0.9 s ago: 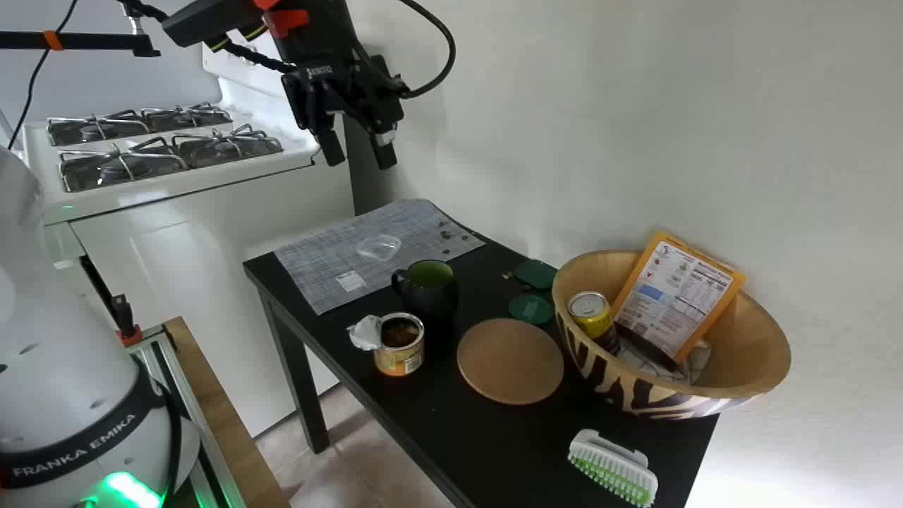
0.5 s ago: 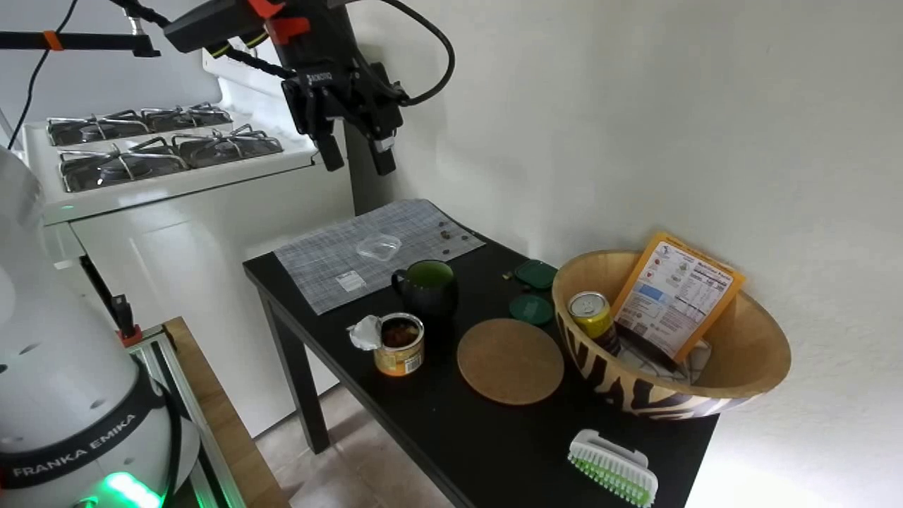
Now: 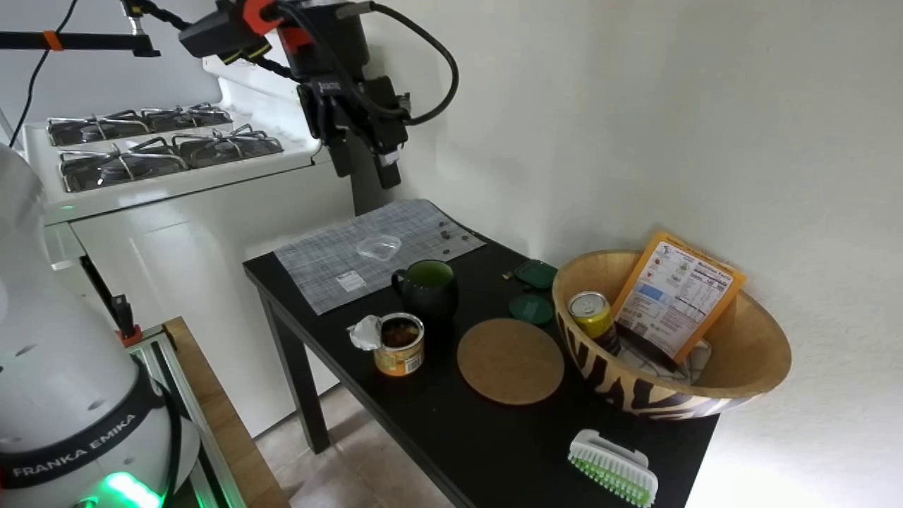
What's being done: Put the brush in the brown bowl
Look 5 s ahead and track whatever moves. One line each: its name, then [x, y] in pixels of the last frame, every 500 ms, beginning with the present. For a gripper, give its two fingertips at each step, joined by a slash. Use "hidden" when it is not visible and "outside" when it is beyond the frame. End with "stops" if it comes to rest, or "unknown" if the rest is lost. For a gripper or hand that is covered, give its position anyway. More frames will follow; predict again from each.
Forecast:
gripper: [394, 186]/[351, 177] [444, 261]/[408, 230] [455, 384]/[424, 330] [469, 506]/[427, 437] [513, 485]/[470, 417] [558, 431]/[517, 377] [543, 445]/[496, 404] [560, 440]/[504, 408] [579, 447]/[518, 420] [599, 463]/[540, 431] [607, 452]/[547, 423]

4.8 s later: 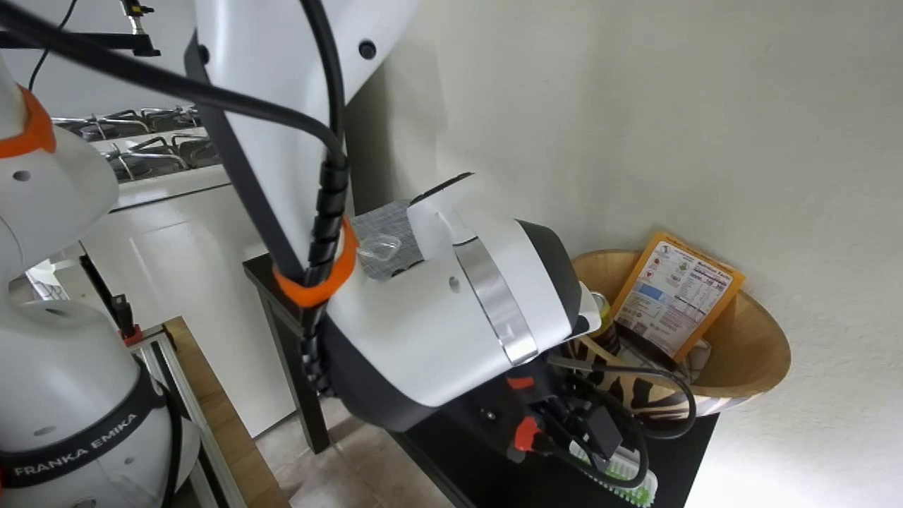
white scrub brush with green bristles: [612, 468] [612, 468] [612, 468] [612, 468] [606, 466] [594, 441] [579, 417] [543, 359] [547, 292] hidden hidden
gripper: [600, 463]/[541, 432] [613, 423]/[556, 400] [594, 440]/[541, 415] [620, 436]/[563, 417] [609, 445]/[569, 431] [580, 437]/[566, 429] [556, 410]/[543, 402] [515, 359]/[501, 350] [522, 291]/[506, 285] [560, 255]/[544, 249] [584, 237]/[571, 228]

